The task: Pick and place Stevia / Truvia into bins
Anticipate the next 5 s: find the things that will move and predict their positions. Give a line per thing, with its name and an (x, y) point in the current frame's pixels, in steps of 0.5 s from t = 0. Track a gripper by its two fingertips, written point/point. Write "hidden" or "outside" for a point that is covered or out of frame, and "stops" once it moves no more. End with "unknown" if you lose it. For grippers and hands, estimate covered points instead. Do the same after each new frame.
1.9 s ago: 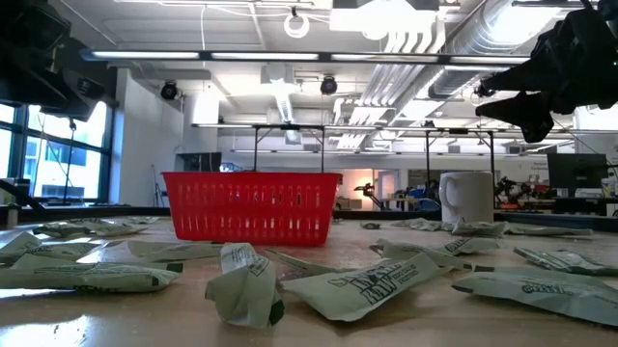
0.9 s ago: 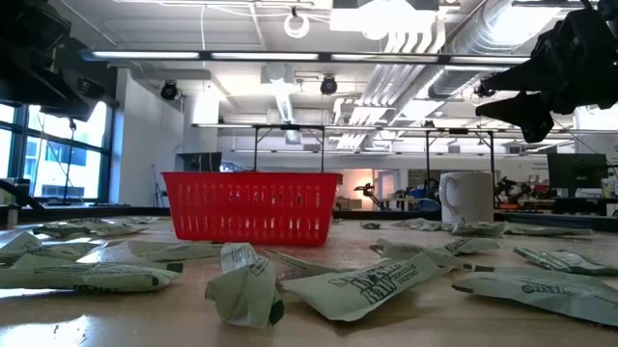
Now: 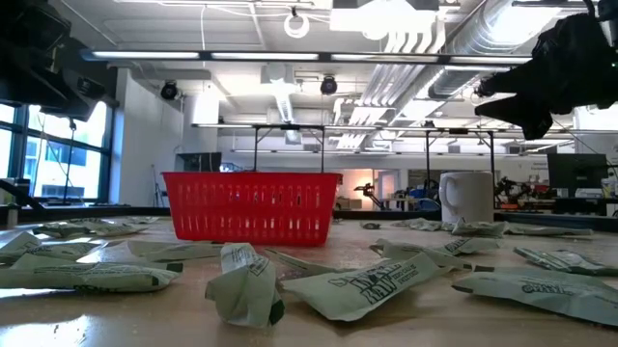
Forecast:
green stevia packet: (558, 231) (558, 231) (558, 231) (558, 231) (558, 231) (558, 231) (558, 231) (558, 231) (552, 232) (386, 154) (338, 183)
green stevia packet: (479, 228) (479, 228) (479, 228) (479, 228) (479, 228) (479, 228) (479, 228) (479, 228) (479, 228) (359, 227) (355, 227)
robot's right gripper: (481, 89)/(475, 109) (489, 10)/(481, 43) outside outside (545, 122)/(553, 168) (547, 123)/(555, 141) (562, 210)/(579, 207) (548, 249)/(568, 240) (556, 252)/(561, 251) (386, 161)/(387, 162) (272, 165)/(273, 167)

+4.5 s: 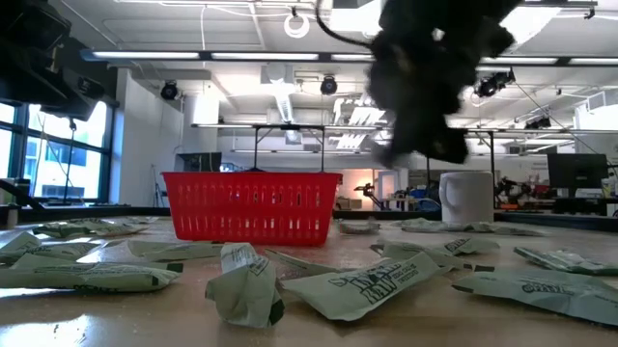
green stevia packet: (386, 154) (338, 183) (290, 212) (261, 229) stops
robot's left gripper: (88, 113)/(62, 104) (88, 113)/(62, 105) (105, 116)/(85, 109) (130, 88)/(116, 79) outside outside (123, 113)/(136, 103) (168, 140)/(163, 139) (154, 187)/(139, 188) (157, 208)/(131, 211) (139, 222)/(130, 223)
robot's right gripper: (386, 161)/(387, 162) (272, 165)/(273, 167) (271, 124)/(280, 130) (322, 126)/(325, 129) (393, 130)/(385, 128) (435, 74)/(432, 75) (556, 133)/(568, 135) (528, 146)/(535, 148) (521, 142)/(531, 144) (510, 141)/(523, 142) (509, 140)/(522, 142)

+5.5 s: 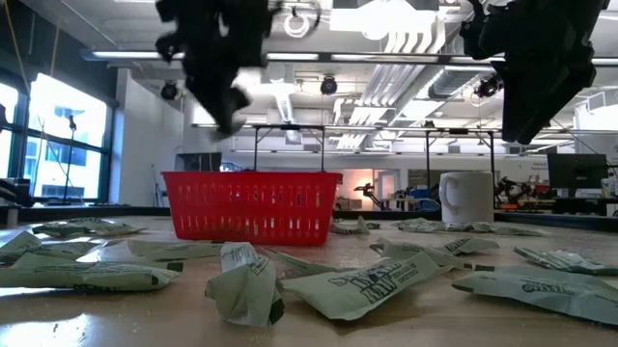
green stevia packet: (227, 130) (246, 227) stops
green stevia packet: (519, 230) (519, 230) (519, 230) (518, 230) (516, 230) (516, 228) (373, 92) (276, 200) (276, 228) stops
green stevia packet: (97, 225) (97, 225) (97, 225) (97, 225) (97, 225) (97, 225) (97, 225) (97, 225) (97, 225) (97, 225) (114, 212)
robot's left gripper: (231, 133)/(230, 132) (256, 171)/(243, 165) (197, 104)/(194, 87) (120, 139)/(117, 128) (114, 148)/(108, 139) (115, 147)/(111, 137) (122, 140)/(123, 124) (71, 156)/(75, 150) (114, 165)/(99, 169) (84, 211)/(100, 213) (107, 207)/(95, 210)
robot's right gripper: (508, 140)/(521, 142) (529, 129)/(523, 139) (580, 184)/(567, 181) (537, 213)/(539, 209) (507, 236)/(518, 235) (510, 239)/(514, 239) (357, 96)/(357, 99) (265, 143)/(273, 152) (320, 94)/(328, 98) (390, 123)/(395, 120) (416, 140)/(417, 132)

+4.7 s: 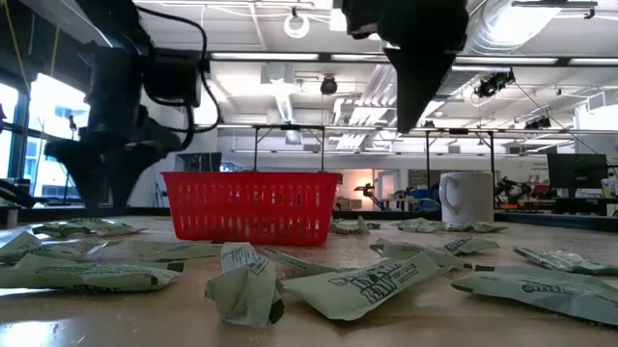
green stevia packet: (97, 225) (126, 204) (156, 184) (185, 164) (224, 216) (232, 227) stops
green stevia packet: (566, 261) (566, 261) (566, 261) (566, 261) (566, 261) (566, 261) (566, 261) (558, 260) (430, 244) (301, 228) (275, 225)
robot's left gripper: (96, 213)/(123, 211) (125, 208)/(113, 213) (115, 231)/(102, 238) (195, 170)/(195, 169) (257, 167)/(260, 158) (207, 111)/(217, 96) (212, 105)/(210, 97) (211, 105)/(205, 101) (147, 120)/(140, 118) (68, 137)/(77, 128) (81, 178)/(80, 181)
robot's right gripper: (405, 132)/(410, 127) (416, 140)/(417, 132) (425, 140)/(424, 131) (477, 96)/(480, 92) (542, 114)/(537, 121) (538, 153)/(544, 165) (567, 253)/(610, 256) (566, 288)/(577, 284) (346, 161)/(348, 162) (283, 152)/(300, 162) (357, 108)/(368, 114)

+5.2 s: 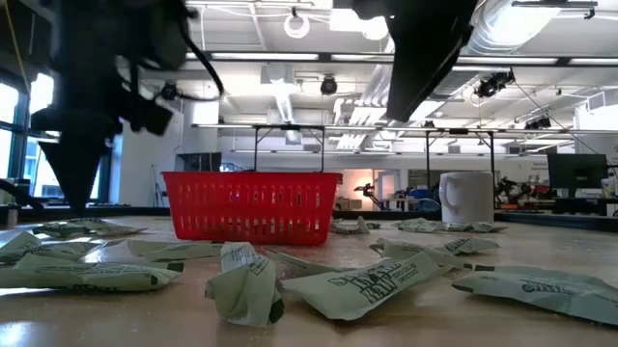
red plastic basket: (252, 207) (252, 207) (252, 207) (252, 207) (252, 207) (252, 207) (245, 207) (236, 206) stops
green stevia packet: (261, 229) (261, 229) (261, 229) (261, 229) (261, 229) (261, 229) (255, 229) (245, 229) stops
green stevia packet: (246, 227) (246, 227) (246, 227) (246, 227) (246, 227) (246, 227) (240, 227) (231, 227) stops
green stevia packet: (276, 228) (276, 228) (276, 228) (276, 228) (276, 228) (276, 228) (270, 228) (260, 228) stops
green stevia packet: (232, 227) (232, 227) (232, 227) (232, 227) (232, 227) (232, 227) (225, 227) (215, 227) stops
green stevia packet: (275, 225) (275, 225) (275, 225) (275, 225) (275, 225) (275, 225) (267, 225) (256, 227) stops
green stevia packet: (85, 225) (94, 225) (223, 127) (252, 197) (253, 220) (253, 220) (247, 220) (238, 221) stops
green stevia packet: (466, 247) (466, 247) (466, 247) (466, 247) (466, 247) (451, 243) (386, 189) (283, 114) (257, 164) (253, 212) (253, 212)
green stevia packet: (58, 230) (58, 230) (58, 230) (58, 230) (58, 230) (58, 230) (58, 230) (58, 230) (58, 230) (67, 225) (109, 199)
green stevia packet: (114, 230) (114, 230) (114, 230) (114, 230) (114, 230) (114, 230) (114, 230) (114, 230) (114, 230) (117, 230) (134, 230)
robot's left gripper: (86, 203)/(83, 209) (93, 227)/(88, 231) (209, 139)/(209, 139) (222, 159)/(234, 142) (127, 102)/(130, 89) (68, 128)/(64, 125) (58, 145)/(58, 141) (52, 171)/(59, 165) (37, 193)/(57, 185) (42, 236)/(71, 232) (84, 221)/(84, 221)
robot's right gripper: (393, 116)/(402, 120) (401, 112)/(416, 117) (475, 118)/(474, 109) (569, 142)/(537, 140) (494, 230)/(455, 219) (486, 263)/(455, 253) (414, 207)/(414, 208) (299, 110)/(299, 111) (264, 106)/(280, 136) (314, 137)/(340, 174) (335, 94)/(358, 116)

